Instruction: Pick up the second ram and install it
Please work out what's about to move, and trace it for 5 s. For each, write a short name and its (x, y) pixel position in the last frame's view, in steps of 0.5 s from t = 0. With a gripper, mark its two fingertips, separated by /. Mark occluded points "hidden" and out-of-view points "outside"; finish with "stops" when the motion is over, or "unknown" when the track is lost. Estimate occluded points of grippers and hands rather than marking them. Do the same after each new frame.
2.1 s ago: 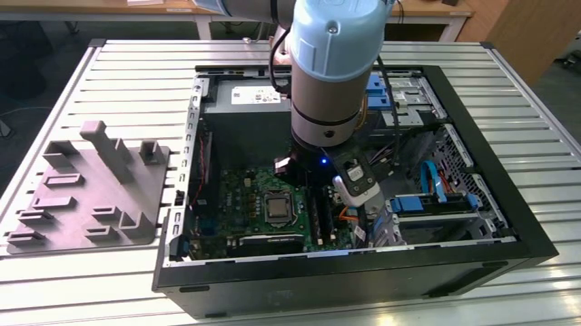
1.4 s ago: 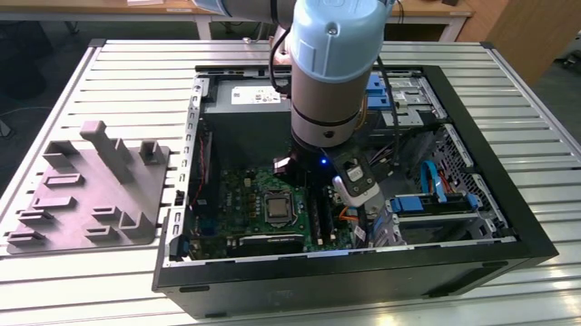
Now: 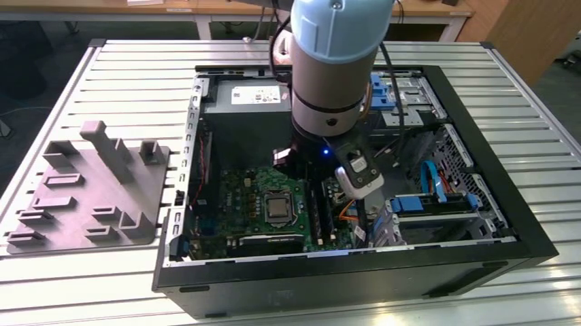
gripper: (319, 188)/(313, 189) (319, 186)/(314, 186) (319, 186)/(314, 186) (317, 186)/(316, 186) (316, 186)/(316, 186) (316, 185)/(316, 185) (317, 184)/(317, 184) (319, 184)/(319, 184) (319, 182)/(318, 182) stops

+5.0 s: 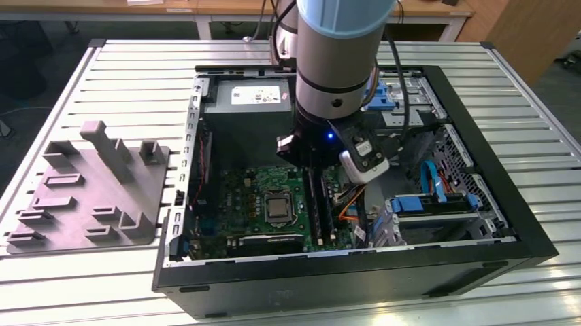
gripper: (319, 177)/(319, 177) (318, 174)/(318, 174) (319, 172)/(318, 172) (319, 170)/(319, 170) stops

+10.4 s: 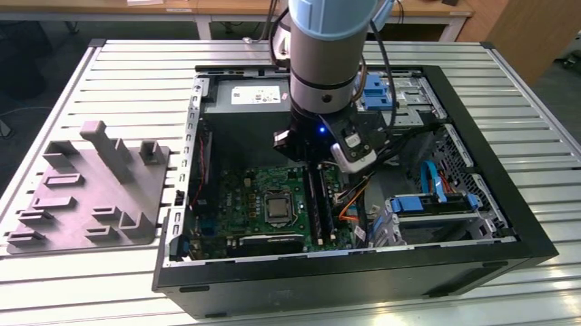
gripper: (314, 172)/(314, 172) (315, 177)/(315, 177) (316, 184)/(316, 184) (317, 191)/(317, 191) (318, 199)/(318, 199) (319, 204)/(319, 204) (320, 209)/(320, 209) (320, 212)/(320, 212) (320, 215)/(320, 215) (321, 218)/(320, 218) (324, 219)/(323, 219)

